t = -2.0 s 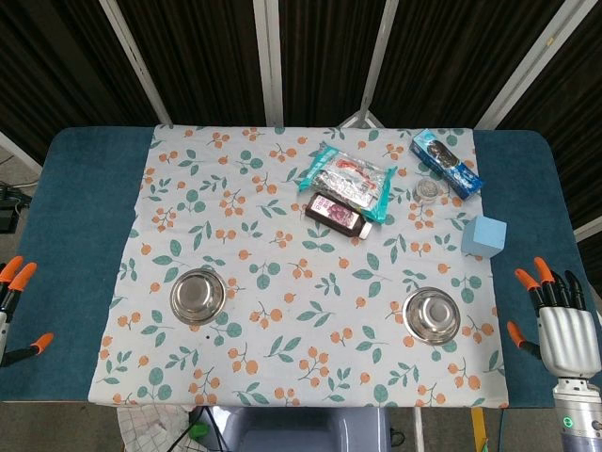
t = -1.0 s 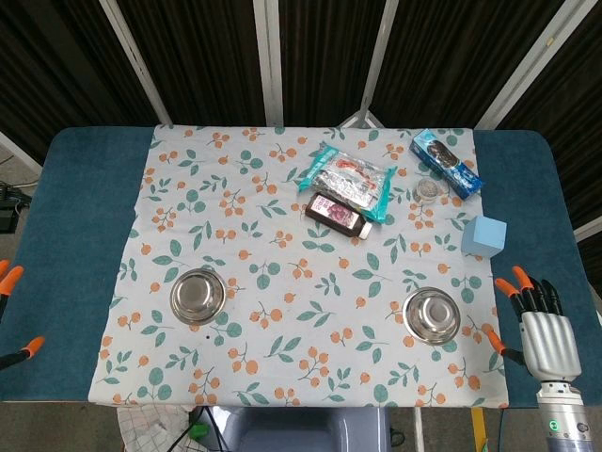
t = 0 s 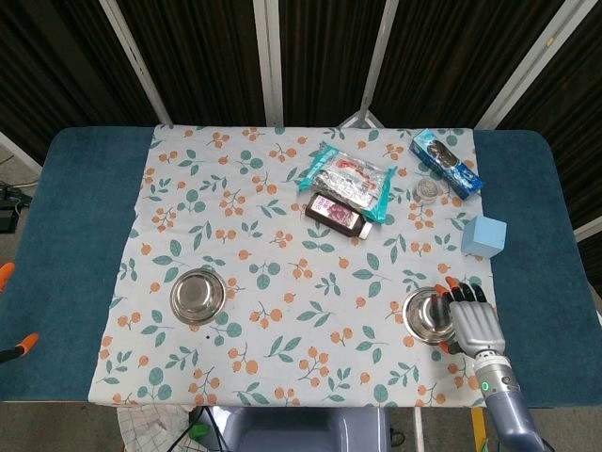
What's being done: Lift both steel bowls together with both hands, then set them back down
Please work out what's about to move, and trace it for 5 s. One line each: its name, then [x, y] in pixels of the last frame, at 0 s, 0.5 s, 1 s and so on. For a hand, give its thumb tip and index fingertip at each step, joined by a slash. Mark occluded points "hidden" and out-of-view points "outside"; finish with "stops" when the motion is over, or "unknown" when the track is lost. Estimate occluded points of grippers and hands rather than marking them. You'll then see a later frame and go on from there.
steel bowl: [198, 297] [198, 297] [198, 297] [198, 297] [198, 297] [198, 297] [198, 297] [198, 297] [198, 297] [199, 296] [205, 283]
steel bowl: [431, 315] [431, 315] [431, 315] [428, 314] [426, 311] [430, 305] [436, 301] [444, 299] [448, 296] [449, 295] [449, 287]
left robot hand: [37, 335]/[13, 265] [35, 334]/[10, 264] [36, 333]/[10, 263] [42, 333]/[19, 263] [72, 329]/[57, 261] [128, 324]/[132, 257] [168, 326]/[182, 263] [191, 328]/[206, 271] [196, 327]/[213, 271] [197, 326]/[215, 272] [205, 312]/[218, 257]
right robot hand: [441, 344]/[436, 286] [433, 342]/[429, 289] [431, 340]/[428, 289] [427, 338]/[425, 287] [426, 335]/[424, 284] [432, 331]/[430, 279] [438, 327]/[437, 274] [443, 325]/[443, 272] [447, 323]/[449, 270] [448, 322]/[450, 269] [447, 315]/[450, 260]

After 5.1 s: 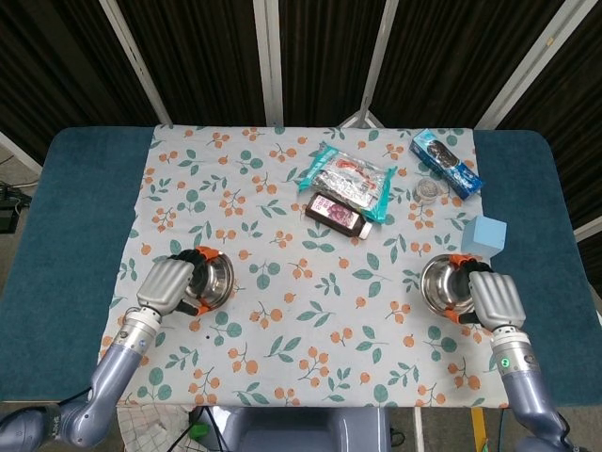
steel bowl: [207, 280] [210, 264] [218, 262] [239, 269] [257, 278] [275, 286] [280, 287] [271, 283] [286, 293] [292, 299] [239, 272]
steel bowl: [449, 285] [430, 257] [410, 246] [386, 260] [358, 274] [333, 284] [318, 295] [321, 293] [315, 300] [321, 294] [358, 277]
left robot hand: [207, 309]/[218, 253] [215, 297]/[220, 231] [225, 297]/[230, 227] [247, 306]/[252, 233] [264, 315]/[271, 242] [281, 323]/[288, 250] [286, 324]/[293, 250] [279, 322]/[284, 247] [293, 330]/[297, 256] [298, 337]/[302, 266] [247, 309]/[249, 239]
right robot hand: [447, 313]/[450, 258] [426, 284]/[435, 228] [406, 274]/[412, 215] [385, 290]/[381, 228] [360, 304]/[353, 241] [336, 313]/[329, 249] [322, 326]/[312, 260] [324, 324]/[315, 259] [315, 331]/[306, 265] [319, 326]/[310, 258] [360, 308]/[351, 243]

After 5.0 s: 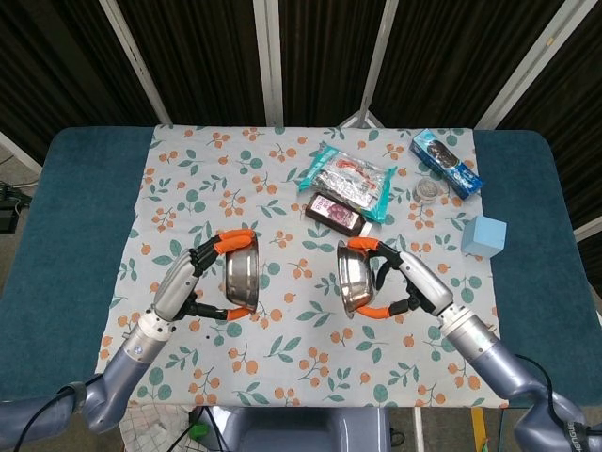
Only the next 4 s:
steel bowl: [242, 272] [206, 270] [177, 279] [184, 286] [198, 291] [201, 302] stops
steel bowl: [356, 278] [392, 272] [414, 278] [417, 295] [416, 303] [415, 310] stops
left robot hand: [250, 310]/[251, 239] [205, 304]/[219, 240] [175, 309]/[190, 250] [182, 313]/[196, 259] [195, 319]/[212, 265] [195, 328]/[219, 272] [178, 322]/[199, 258] [113, 326]/[117, 258] [58, 344]/[47, 275]
right robot hand: [357, 308]/[349, 243] [397, 302]/[384, 241] [423, 305]/[402, 250] [428, 319]/[407, 268] [426, 326]/[405, 276] [426, 334]/[404, 281] [431, 327]/[413, 267] [462, 324]/[457, 258] [493, 340]/[493, 274]

